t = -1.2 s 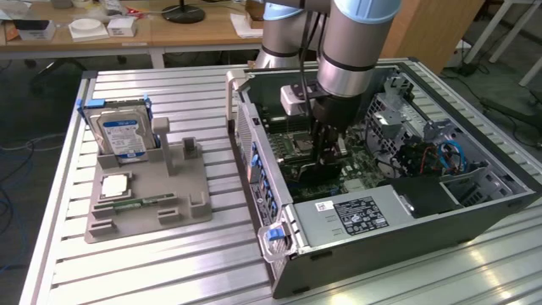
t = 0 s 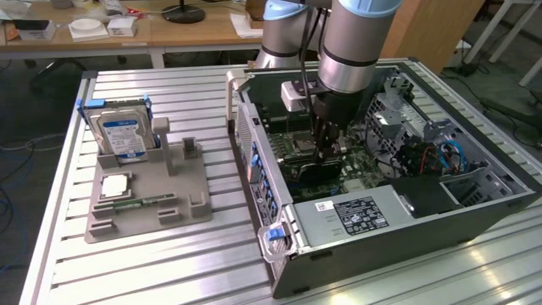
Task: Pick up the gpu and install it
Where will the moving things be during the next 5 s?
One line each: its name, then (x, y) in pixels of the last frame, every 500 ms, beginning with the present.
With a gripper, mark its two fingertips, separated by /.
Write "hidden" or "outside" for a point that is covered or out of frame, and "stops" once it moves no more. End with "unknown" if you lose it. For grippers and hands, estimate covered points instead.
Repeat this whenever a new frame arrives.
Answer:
gripper: (319, 160)/(320, 160) (320, 160)/(320, 160) (320, 160)/(320, 160) (320, 160)/(320, 160) (315, 161)/(315, 161) (307, 162)/(307, 162) (297, 164)/(297, 164) (291, 165)/(291, 165) stops

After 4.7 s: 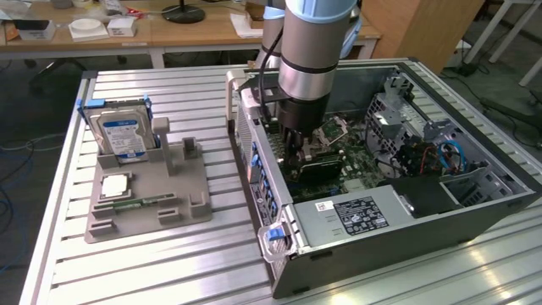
gripper: (291, 168)/(291, 168) (290, 168)/(290, 168) (290, 169)/(290, 169) (291, 167)/(291, 167) (291, 164)/(291, 164) (292, 162)/(292, 162) (292, 160)/(293, 160) (293, 158)/(293, 158) (294, 154)/(294, 154) stops

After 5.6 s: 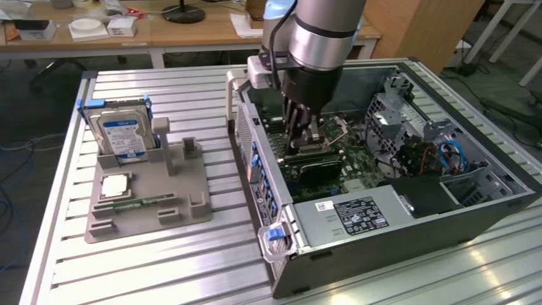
gripper: (291, 152)/(291, 152) (290, 152)/(290, 152) (288, 152)/(288, 152) (285, 152)/(285, 152) (282, 154)/(282, 154) (279, 155)/(279, 156) stops

